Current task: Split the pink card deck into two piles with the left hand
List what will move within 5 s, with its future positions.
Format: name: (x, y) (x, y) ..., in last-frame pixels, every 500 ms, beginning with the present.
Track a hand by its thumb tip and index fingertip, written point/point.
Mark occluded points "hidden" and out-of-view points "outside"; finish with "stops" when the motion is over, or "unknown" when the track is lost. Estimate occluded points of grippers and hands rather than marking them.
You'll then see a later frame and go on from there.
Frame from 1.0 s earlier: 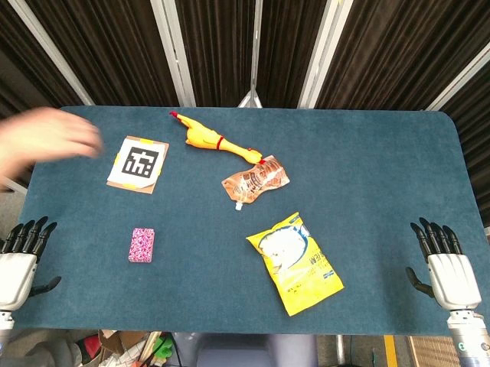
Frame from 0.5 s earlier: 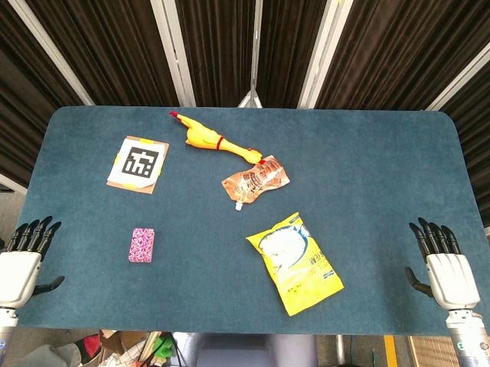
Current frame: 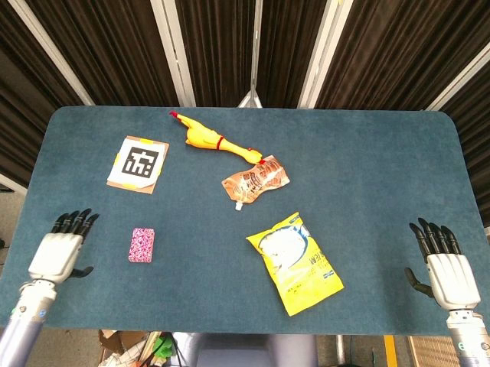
pink patterned card stack: (142, 245) (142, 245) (142, 245) (142, 245) (143, 245) (132, 236) (114, 242) (110, 245) stops
left robot hand: (93, 268)/(99, 215) (123, 268)/(133, 220) (135, 266)/(145, 221) (138, 265)/(146, 225) (137, 264)/(146, 225) (126, 257)/(135, 217) (109, 262)/(118, 223) (105, 265)/(113, 225) (113, 265)/(120, 220) (129, 264)/(137, 218) (137, 264)/(146, 220)

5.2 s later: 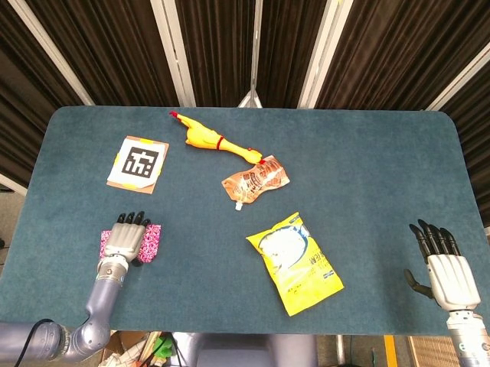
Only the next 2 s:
pink patterned card stack: (146, 243) (149, 245) (159, 245) (180, 246) (187, 244)
left robot hand: (141, 264)/(149, 221) (141, 263)/(149, 224) (152, 263)/(161, 225) (171, 265)/(182, 225) (175, 266)/(188, 218)

